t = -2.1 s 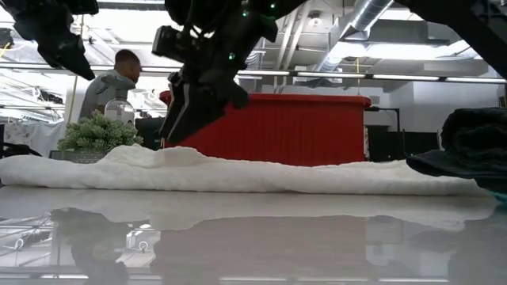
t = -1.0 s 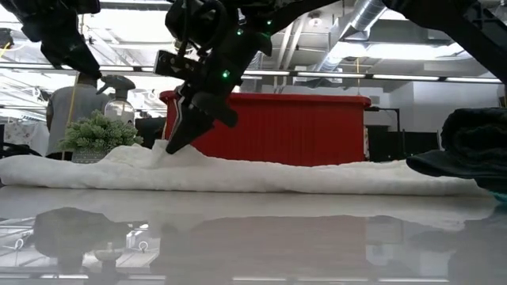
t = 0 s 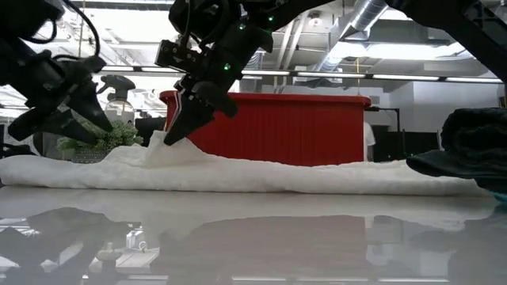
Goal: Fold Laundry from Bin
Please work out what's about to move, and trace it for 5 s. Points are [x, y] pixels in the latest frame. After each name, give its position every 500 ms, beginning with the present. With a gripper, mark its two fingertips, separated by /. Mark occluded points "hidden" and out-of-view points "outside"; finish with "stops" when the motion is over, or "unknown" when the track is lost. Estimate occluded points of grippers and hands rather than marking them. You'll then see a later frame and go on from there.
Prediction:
robot's left gripper: [100, 141]/[112, 130] [109, 152]/[123, 143] [118, 160]/[125, 157] [124, 137]/[124, 136] [111, 131]/[111, 131] [109, 124]/[109, 124] [102, 123]/[102, 123] [92, 143]/[92, 143] [94, 142]/[100, 137] [106, 127]/[116, 110] [125, 111]/[134, 95]
robot's right gripper: [165, 145]/[165, 145] [166, 146]/[166, 145] [168, 146]/[167, 146] [179, 153]/[179, 152] [186, 135]/[185, 135] [191, 140]/[191, 140] [187, 138]/[186, 138] [189, 138]/[188, 138] [194, 139]/[192, 139] [176, 125]/[174, 127] [167, 126]/[167, 128]

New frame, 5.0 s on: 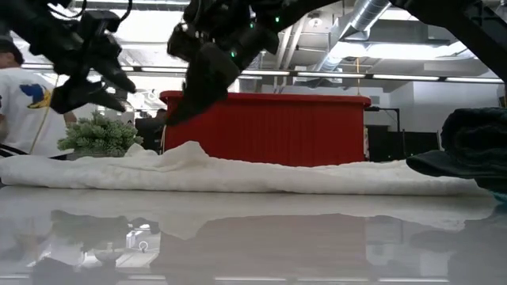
robot's left gripper: [125, 111]/[134, 95] [125, 149]/[133, 137] [101, 180]/[112, 170] [103, 172]/[114, 159] [118, 138]/[127, 122] [135, 125]/[145, 118] [143, 138]/[154, 137] [127, 178]/[140, 179] [123, 174]/[136, 173] [127, 140]/[137, 131] [168, 86]/[174, 68]
robot's right gripper: [167, 126]/[167, 128] [179, 157]/[179, 158] [183, 163]/[182, 164] [191, 185]/[191, 184] [189, 170]/[188, 170] [182, 152]/[182, 153] [191, 149]/[191, 150] [200, 125]/[199, 127] [311, 108]/[308, 114] [387, 125]/[386, 130] [411, 148]/[430, 149]

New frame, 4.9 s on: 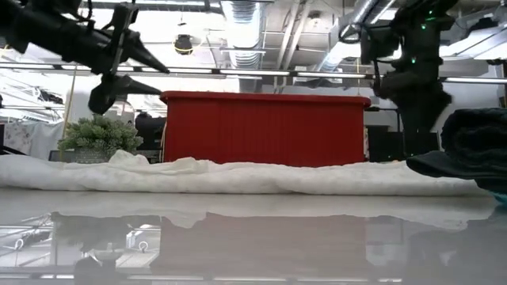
white towel: [234, 177] [234, 177] [234, 177] [233, 177] [228, 177] [224, 175] [220, 172] [214, 169] [192, 169] [183, 169] [180, 166]
robot's left gripper: [163, 91]/[169, 73] [181, 93]/[189, 76] [182, 95]/[190, 77] [182, 95]/[189, 77] [182, 95]/[189, 77] [185, 90]/[192, 70] stops
robot's right gripper: [411, 144]/[424, 146] [428, 170]/[454, 168] [420, 174]/[446, 175] [423, 202]/[453, 204] [420, 208]/[422, 208] [394, 178]/[396, 178] [363, 145]/[364, 146] [312, 138]/[313, 138] [252, 143]/[254, 144] [240, 128]/[242, 129] [230, 123]/[234, 126]

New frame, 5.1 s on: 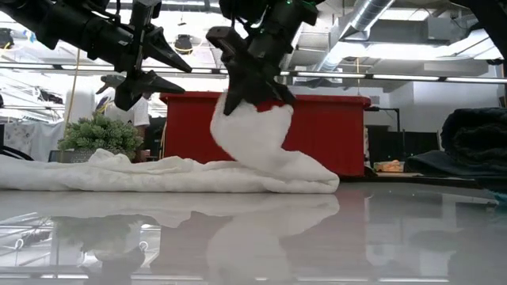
robot's left gripper: [186, 90]/[192, 71] [186, 90]/[192, 71] [184, 76]/[189, 56] [182, 76]/[186, 56] [179, 81]/[184, 61] [179, 82]/[183, 62] [178, 81]/[182, 60] [178, 80]/[182, 60] [178, 79]/[181, 57] [177, 81]/[181, 60] [177, 84]/[181, 64]
robot's right gripper: [225, 120]/[232, 124] [223, 100]/[237, 111] [230, 79]/[227, 80] [214, 141]/[209, 138] [207, 166]/[213, 155] [197, 147]/[198, 145] [203, 138]/[205, 137] [207, 143]/[207, 142] [208, 101]/[210, 101] [199, 137]/[202, 139] [204, 151]/[204, 151]

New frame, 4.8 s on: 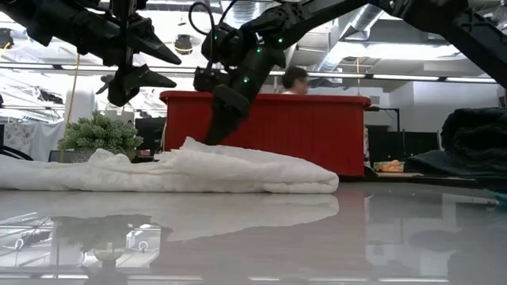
white towel: [175, 172] [174, 172] [173, 171] [172, 171] [172, 171] [172, 171] [172, 171] [172, 172] [179, 172] [223, 171] [246, 167]
robot's left gripper: [177, 83]/[181, 63] [177, 84]/[181, 64] [176, 85]/[181, 66] [178, 81]/[179, 61] [215, 104]/[222, 85] [233, 116]/[241, 100] [215, 127]/[221, 109] [198, 183]/[209, 173] [203, 198]/[214, 189] [253, 142]/[261, 124] [227, 63]/[233, 45]
robot's right gripper: [202, 150]/[204, 151] [203, 149]/[203, 149] [195, 132]/[196, 133] [212, 106]/[215, 110] [286, 113]/[296, 123] [284, 128]/[304, 143] [291, 147]/[312, 165] [269, 174]/[290, 194] [280, 188]/[282, 191] [317, 167]/[320, 169] [329, 138]/[332, 140]

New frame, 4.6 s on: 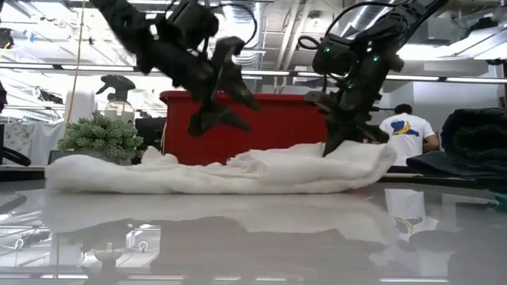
white towel: [234, 171] [249, 166] [265, 162] [284, 158] [318, 155] [325, 153] [303, 154] [297, 148] [285, 155] [272, 153] [264, 152]
robot's left gripper: [252, 127]/[261, 110] [217, 55]/[222, 38] [189, 116]/[194, 104] [189, 172]/[189, 172] [230, 190]/[230, 189] [270, 127]/[270, 127] [206, 152]/[206, 152] [196, 189]/[196, 189] [224, 188]/[224, 188] [232, 182]/[232, 182] [239, 175]/[239, 175]
robot's right gripper: [325, 166]/[327, 167] [323, 125]/[326, 127] [320, 126]/[323, 128] [324, 127]/[326, 129] [346, 122]/[349, 124] [349, 114]/[352, 116] [319, 115]/[322, 117] [310, 103]/[312, 104] [286, 117]/[288, 119] [248, 119]/[250, 121] [235, 114]/[238, 116]

